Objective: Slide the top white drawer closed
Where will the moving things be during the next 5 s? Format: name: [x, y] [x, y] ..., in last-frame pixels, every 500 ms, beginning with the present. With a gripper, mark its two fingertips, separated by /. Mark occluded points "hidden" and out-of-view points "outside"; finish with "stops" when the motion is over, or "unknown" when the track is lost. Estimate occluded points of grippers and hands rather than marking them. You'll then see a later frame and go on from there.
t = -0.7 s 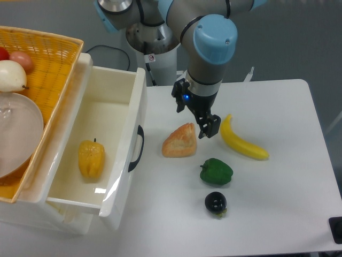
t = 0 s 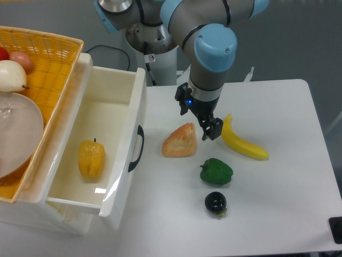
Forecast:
top white drawer with black handle: [99, 145] [99, 145] [99, 145] [99, 145] [99, 145] [99, 145] [99, 145] [99, 145] [99, 145] [95, 144] [90, 143]
yellow bell pepper: [91, 159] [91, 159] [91, 159] [91, 159] [91, 159] [91, 159] [91, 159] [91, 159] [91, 159] [87, 158] [82, 158]
gripper: [205, 138]/[185, 115] [204, 136]/[184, 114] [220, 139]/[196, 120] [228, 143]/[197, 132] [218, 154]/[186, 150] [199, 163]/[168, 158] [196, 165]/[166, 159] [188, 167]/[158, 160] [187, 168]/[157, 161] [182, 169]/[152, 161] [177, 168]/[148, 160]

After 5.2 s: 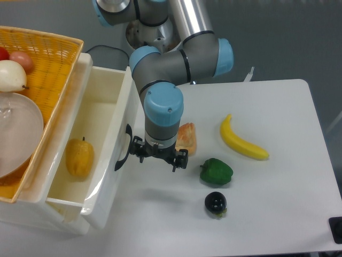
top white drawer with black handle: [87, 143] [80, 142] [74, 141] [69, 140] [64, 140] [62, 139] [59, 139] [57, 138] stops
yellow bell pepper: [80, 157] [74, 157] [69, 156] [64, 155] [61, 155] hidden hidden hidden hidden hidden hidden
gripper: [173, 168]/[143, 160] [166, 168]/[137, 160] [162, 168]/[133, 159] [156, 167]/[127, 157] [150, 164]/[120, 154] [146, 164]/[117, 154] [145, 164]/[116, 154] [141, 164]/[112, 154] [142, 164]/[113, 154] [158, 169]/[128, 158] [182, 162]/[154, 146]

